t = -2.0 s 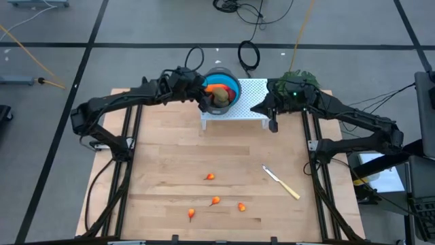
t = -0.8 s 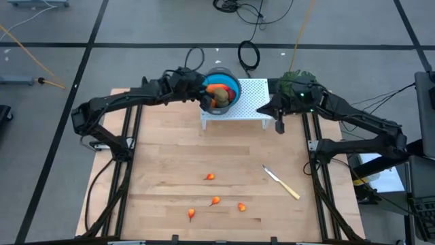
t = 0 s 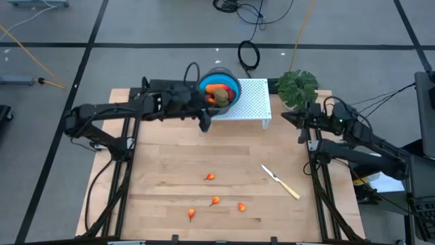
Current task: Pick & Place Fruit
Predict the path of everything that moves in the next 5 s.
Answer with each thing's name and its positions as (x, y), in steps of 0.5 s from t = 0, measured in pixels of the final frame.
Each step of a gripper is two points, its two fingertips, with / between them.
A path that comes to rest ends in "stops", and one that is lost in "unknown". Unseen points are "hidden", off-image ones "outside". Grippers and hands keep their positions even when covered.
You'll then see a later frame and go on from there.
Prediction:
small red-orange pepper: (210, 177) (210, 177) (210, 177) (210, 177) hidden hidden hidden hidden hidden (226, 149) (226, 150)
robot's left gripper: (216, 103)/(220, 109) (221, 137)/(222, 145) (212, 157)/(214, 165) (209, 167)/(211, 175) (210, 167)/(213, 180) (210, 168)/(213, 180) (209, 171)/(212, 181) (210, 172)/(212, 177) (213, 162)/(214, 167) (230, 144)/(231, 149) (234, 151)/(230, 157)
robot's right gripper: (281, 114)/(281, 114) (282, 121)/(282, 121) (281, 122)/(281, 122) stops

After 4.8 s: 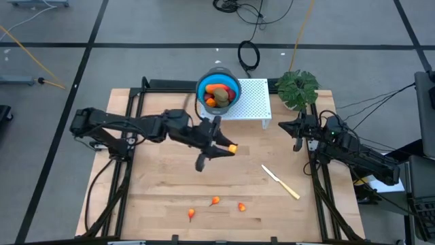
small red-orange pepper: (232, 149) (217, 152) (230, 130) (231, 116) (222, 102) (212, 89) (208, 86) (206, 85) (207, 87) (209, 89) (210, 91)
robot's left gripper: (237, 147)/(235, 153) (220, 151)/(214, 158) (236, 131)/(234, 136) (234, 113)/(236, 115) (225, 100)/(228, 103) (212, 87)/(215, 90) (207, 83)/(210, 86) (207, 86)/(210, 88) (207, 86)/(210, 89) (209, 89)/(212, 92) (210, 90)/(213, 92)

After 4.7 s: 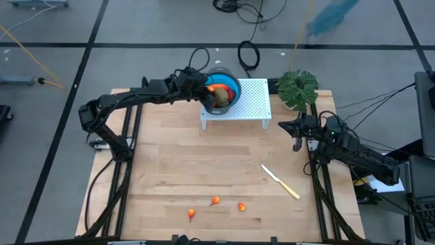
robot's left gripper: (210, 90)/(213, 92) (209, 89)/(214, 93) (205, 82)/(211, 88) (204, 113)/(207, 120) (197, 149)/(200, 156) (190, 171)/(195, 179) (185, 191)/(192, 197) (180, 204)/(189, 207) (181, 206)/(191, 208) (183, 206)/(193, 208) (184, 211)/(194, 213)

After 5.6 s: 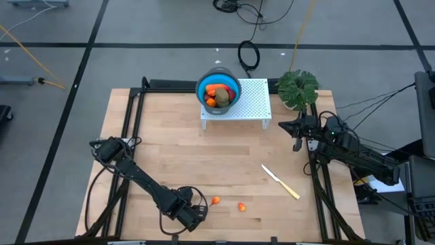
small red-orange pepper: hidden hidden hidden (214, 187) (228, 181) (235, 178) (240, 164) (249, 148) (251, 127) (237, 105) (217, 89)
robot's left gripper: (186, 213)/(195, 214) (188, 211)/(194, 212) (196, 205)/(199, 205) (216, 186)/(218, 189) (231, 180)/(233, 184) (238, 177)/(239, 182) (242, 161)/(244, 163) (252, 148)/(254, 149) (255, 127)/(255, 129) (242, 103)/(242, 106) (216, 86)/(218, 89)

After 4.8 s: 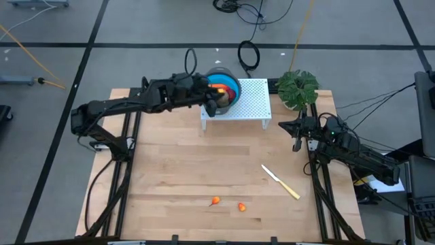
small red-orange pepper: (221, 92) (210, 84) (209, 86) (208, 88) (209, 90) (209, 96) stops
robot's left gripper: (223, 90)/(225, 93) (210, 82)/(213, 85) (209, 85)/(211, 87) (208, 88)/(211, 90) (209, 89)/(212, 92) (207, 84)/(213, 88) (218, 113)/(221, 118) (216, 145)/(219, 151) (221, 176)/(224, 183) (225, 197)/(228, 204) (216, 196)/(219, 203)

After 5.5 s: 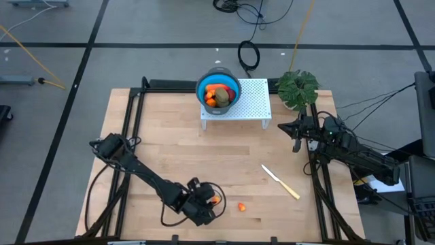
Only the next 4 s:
small red-orange pepper: (215, 200) (216, 198) (216, 196) (216, 196) (215, 195) (218, 186) (230, 170) (239, 160) (241, 150)
robot's left gripper: (213, 195)/(216, 202) (212, 198)/(215, 205) (215, 191)/(218, 198) (215, 191)/(218, 197) (216, 192)/(218, 196) (220, 185)/(222, 189) (235, 167)/(237, 171) (247, 162)/(246, 167) (248, 143)/(247, 148)
robot's right gripper: (278, 125)/(278, 125) (278, 125)/(278, 125) (278, 125)/(278, 125) (278, 125)/(278, 125) (278, 125)/(278, 125) (277, 131)/(277, 131) (284, 152)/(284, 152) (294, 157)/(294, 157) (287, 162)/(287, 162)

